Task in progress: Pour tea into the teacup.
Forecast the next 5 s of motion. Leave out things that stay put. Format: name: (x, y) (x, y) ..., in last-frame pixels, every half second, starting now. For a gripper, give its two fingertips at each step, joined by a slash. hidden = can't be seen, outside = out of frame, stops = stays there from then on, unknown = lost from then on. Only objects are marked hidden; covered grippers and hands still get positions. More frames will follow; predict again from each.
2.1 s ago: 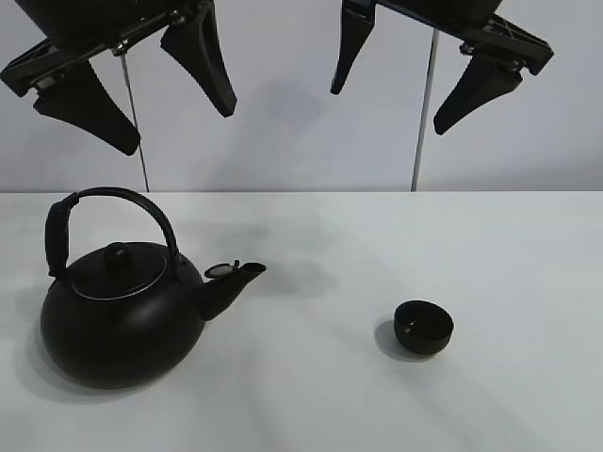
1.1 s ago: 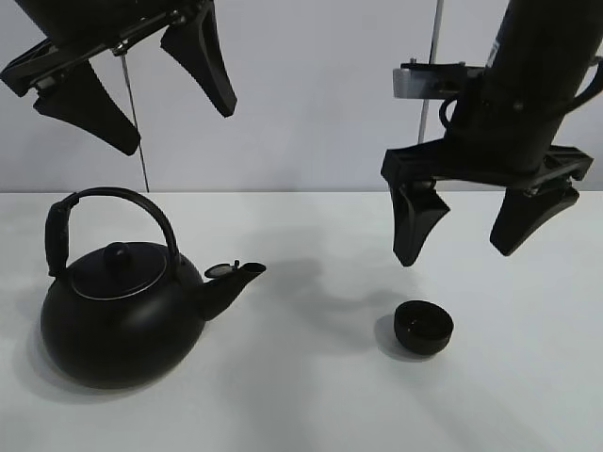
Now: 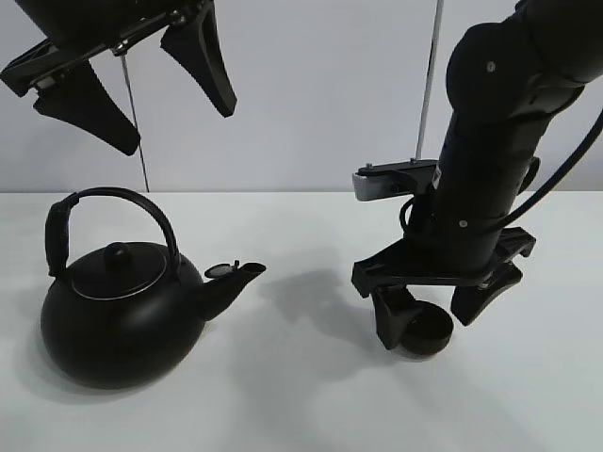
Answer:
small black teacup: (423, 328) (407, 305) (390, 282) (352, 310) (336, 317) stops
right gripper: (389, 348)/(464, 324) (377, 326)/(439, 305) (366, 304)/(415, 286) (331, 334)/(379, 312) (318, 343)/(364, 320) (313, 349)/(373, 321) (349, 263)/(422, 256) (395, 154)/(481, 175) (413, 104)/(504, 140) (405, 110)/(496, 150) (397, 131)/(489, 170)

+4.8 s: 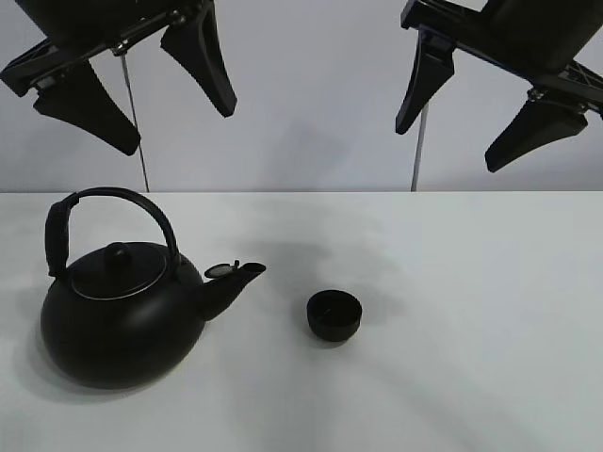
left gripper: (132, 153)/(229, 115) (133, 151)/(230, 113) (120, 125)/(213, 101) (71, 72)/(148, 71) (84, 184)/(90, 178) (123, 257)/(99, 248) (112, 243)/(94, 235) (110, 225)/(94, 218) (110, 213)/(95, 206) (113, 229)/(98, 222) (92, 229)/(82, 222)
right gripper: (399, 133)/(491, 171) (395, 128)/(486, 168) (391, 123)/(480, 163) (386, 102)/(471, 145) (383, 78)/(462, 121) (381, 65)/(458, 110) (381, 62)/(457, 107) stops

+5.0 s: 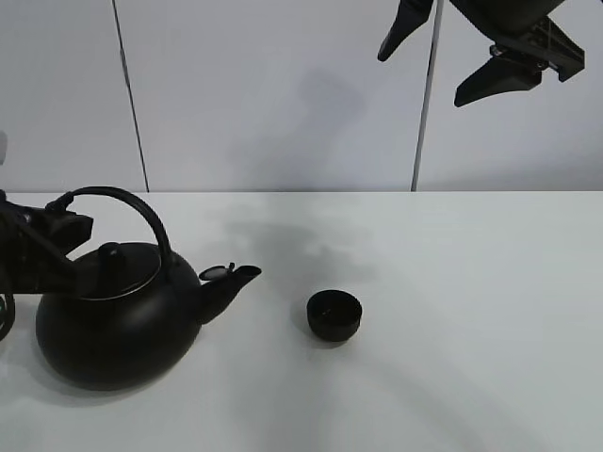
black teapot: (125, 302) (142, 285) (175, 253) (197, 242) (210, 242) (215, 253) (219, 254) (219, 252) (220, 250) (221, 247) (222, 242)
left gripper: (90, 229)/(81, 221) (114, 209)/(105, 201) (155, 179)/(145, 172) (184, 168)/(175, 161) (200, 169)/(190, 162) (208, 177)/(199, 170) (217, 177)/(207, 170) (220, 175)/(211, 168) (223, 173)/(214, 165) (224, 170)/(214, 162) (221, 166)/(211, 159)

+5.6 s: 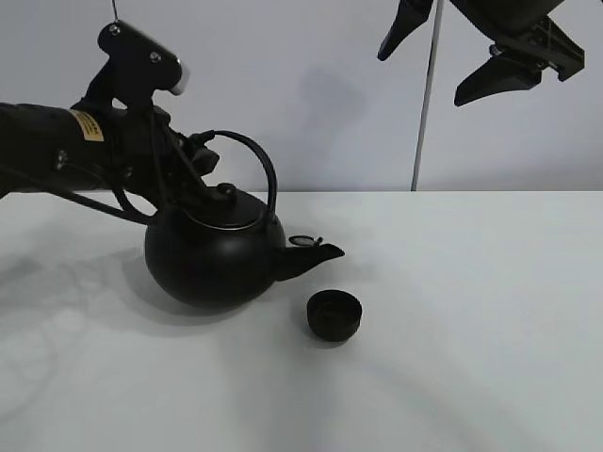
black teapot: (223, 235) (165, 237) (147, 264) (145, 274) (141, 282) (140, 286) (139, 290) stops
left gripper: (217, 162)/(207, 154) (141, 165)/(131, 157) (115, 192)/(106, 185) (109, 204)/(100, 196) (109, 214)/(99, 206) (115, 228)/(104, 218) (121, 241)/(108, 229) (117, 230)/(103, 219) (104, 172)/(86, 158) (104, 106)/(76, 77) (81, 122)/(192, 95)
right gripper: (381, 60)/(457, 105) (381, 60)/(457, 105) (381, 60)/(457, 105) (381, 60)/(457, 105) (381, 60)/(457, 105) (381, 60)/(457, 105) (381, 60)/(457, 105) (381, 60)/(457, 105) (381, 60)/(457, 105) (381, 60)/(457, 105) (386, 98)/(470, 142)

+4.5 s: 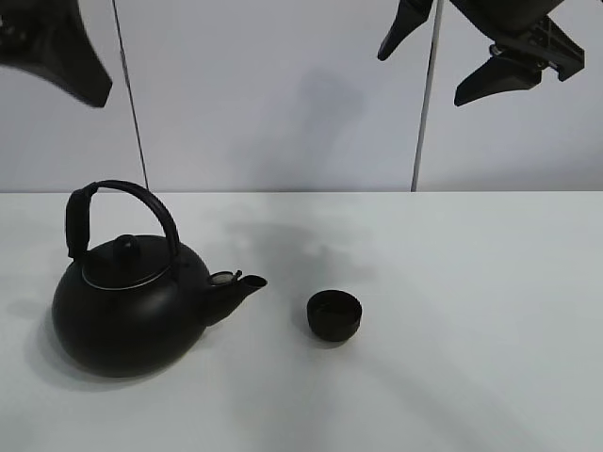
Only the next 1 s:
left gripper: (104, 104)/(75, 73) (84, 124)/(194, 97) (111, 145)/(219, 119)
right gripper: (381, 60)/(457, 105) (386, 101)/(471, 145) (391, 132)/(482, 176)

